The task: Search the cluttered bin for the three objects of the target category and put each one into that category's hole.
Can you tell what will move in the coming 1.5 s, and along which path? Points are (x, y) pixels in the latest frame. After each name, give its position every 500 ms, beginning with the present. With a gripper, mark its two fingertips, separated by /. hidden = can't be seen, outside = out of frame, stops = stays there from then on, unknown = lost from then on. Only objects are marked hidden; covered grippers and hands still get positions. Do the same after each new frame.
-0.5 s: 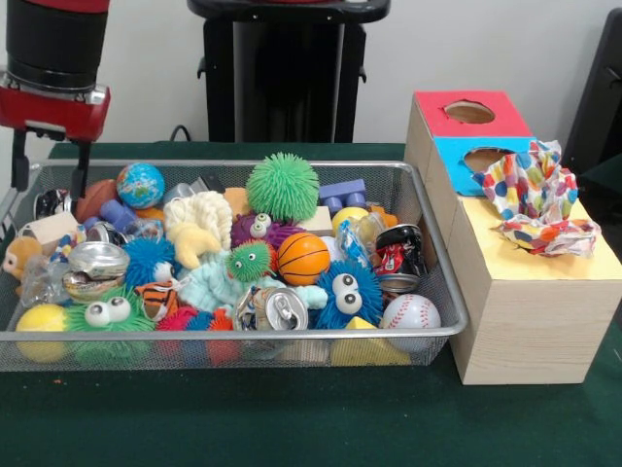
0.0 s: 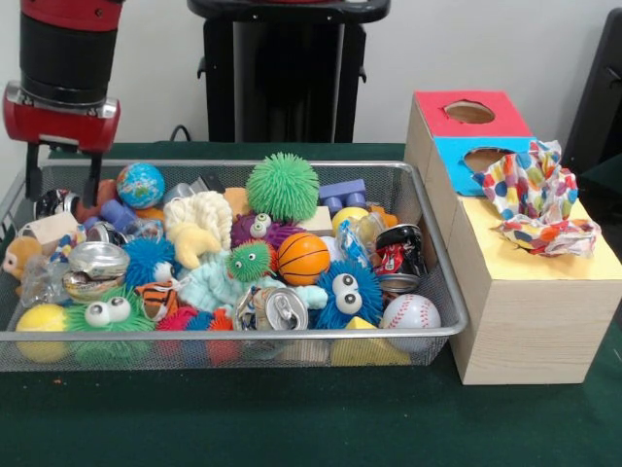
gripper: (79, 207)/(38, 202) (106, 220)/(67, 217) (129, 234)/(92, 234) (121, 235)/(85, 235)

